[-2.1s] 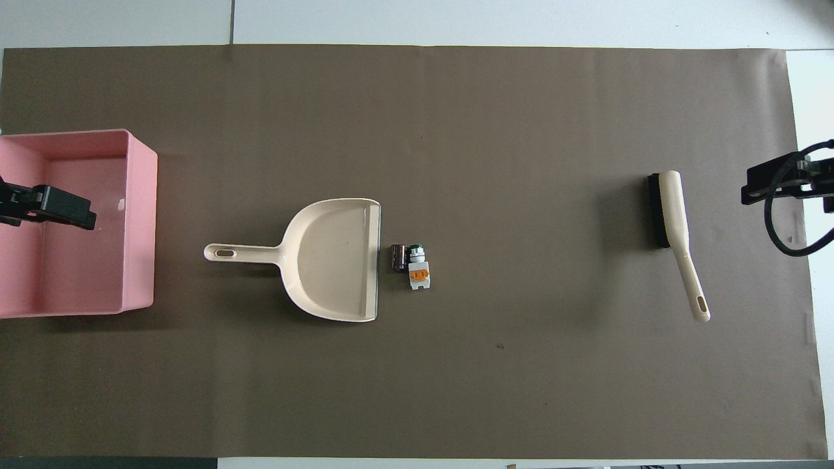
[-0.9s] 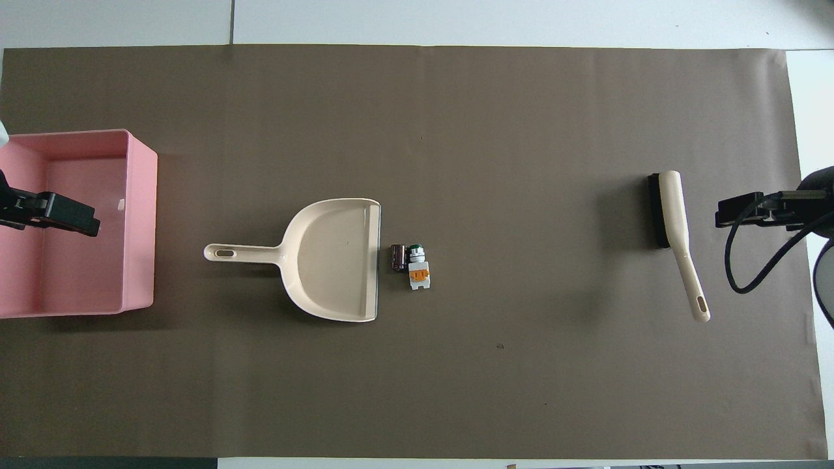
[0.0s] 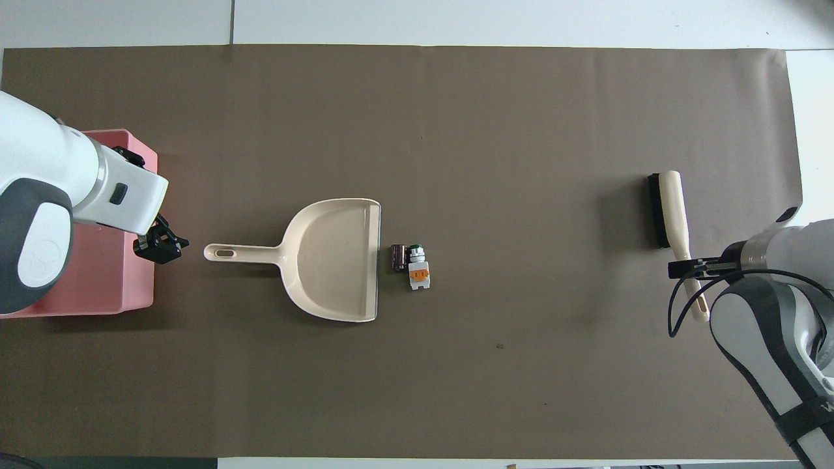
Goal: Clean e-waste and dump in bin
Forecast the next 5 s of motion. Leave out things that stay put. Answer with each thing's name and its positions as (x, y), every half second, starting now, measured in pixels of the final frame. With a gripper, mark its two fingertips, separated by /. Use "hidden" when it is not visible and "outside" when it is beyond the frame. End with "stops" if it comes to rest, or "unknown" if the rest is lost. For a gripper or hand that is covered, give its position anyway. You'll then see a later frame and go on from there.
beige hand brush with black bristles: (678, 240) (678, 240) (678, 240) (678, 234) (626, 249) (545, 279) (490, 307) (448, 313) (371, 317) (368, 314) (433, 298)
dark cylindrical capacitor: (399, 257) (399, 257) (399, 257) (399, 257) (399, 257) (399, 257) (399, 257) (398, 257) (335, 237) hidden (329, 247)
grey push-button switch with green and orange parts: (418, 267) (418, 267) (418, 267) (418, 267) (418, 267) (418, 267) (418, 267) (418, 267) (345, 267) (338, 267) (335, 268)
robot's left gripper: (180, 240)/(159, 189) (236, 256)/(227, 208) (261, 277)/(254, 233) (266, 273)/(258, 236) (268, 263)/(264, 246) (263, 264)/(259, 248) (259, 269)/(257, 252) (271, 275)/(270, 257) (269, 276)/(268, 259) (268, 278)/(267, 261) (264, 272)/(264, 255)
robot's right gripper: (722, 269)/(673, 270) (712, 275)/(665, 277) (690, 276)/(677, 276) (691, 273)/(678, 274) (653, 264)/(638, 263) (550, 312)/(535, 310) (491, 352)/(477, 351) (458, 351)/(445, 351) (379, 356)/(366, 356) (370, 360)/(356, 362) (439, 349)/(424, 351)

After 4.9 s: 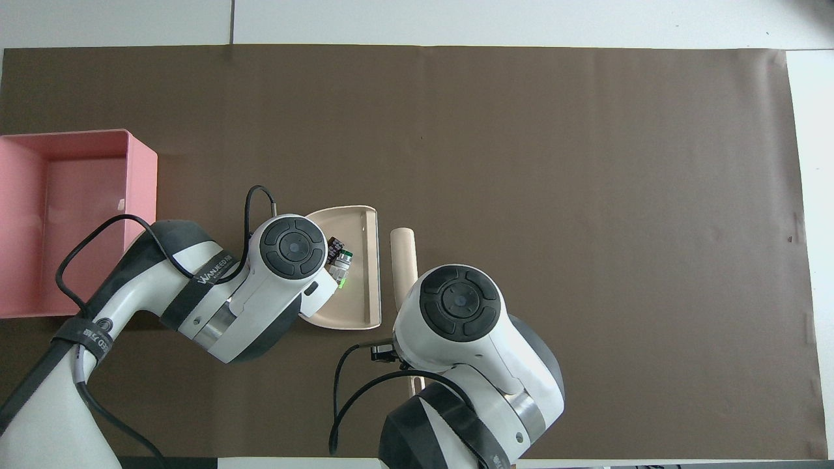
beige dustpan: (313, 267) (297, 252) (230, 235) (125, 237) (39, 244) (5, 250) (0, 247) (0, 235) (0, 228) (0, 223) (0, 211)
beige hand brush with black bristles: (407, 306) (535, 265) (660, 244) (695, 238) (690, 247) stops
dark cylindrical capacitor: (332, 249) (315, 238) (233, 208) (133, 203) (51, 204) (16, 208) hidden (119, 224) stops
grey push-button switch with green and orange parts: (339, 270) (322, 260) (254, 242) (149, 243) (58, 250) (21, 257) hidden (103, 231) (108, 231) stops
robot's left gripper: (265, 275)/(265, 257) (246, 262)/(245, 245) (179, 247)/(178, 229) (62, 246)/(64, 226) outside outside outside outside outside outside outside
robot's right gripper: (421, 353)/(406, 354) (551, 321)/(535, 321) (688, 288)/(672, 288) (712, 279)/(697, 280) (701, 285)/(688, 286) (708, 290)/(695, 291) (709, 288)/(693, 290) (709, 288)/(693, 289) (727, 283)/(684, 285) (785, 235)/(726, 237) outside/(764, 202)

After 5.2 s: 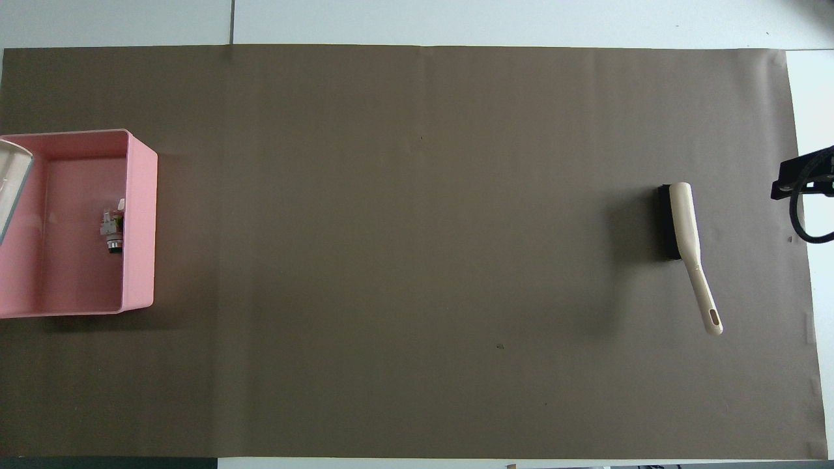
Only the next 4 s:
beige dustpan: (0, 205) (45, 209) (182, 232) (252, 241) (297, 243) stops
robot's left gripper: outside outside (118, 228)/(122, 209) (220, 244)/(221, 226) (249, 246)/(250, 229) (252, 246)/(253, 229) (222, 261)/(211, 218) (154, 253)/(115, 217) (111, 226)/(53, 210)
robot's right gripper: outside/(779, 191) outside/(770, 187) (825, 204)/(748, 190) outside/(758, 191) outside/(758, 192) (826, 206)/(749, 193) (821, 206)/(744, 194) (826, 208)/(748, 200) (827, 208)/(749, 200)

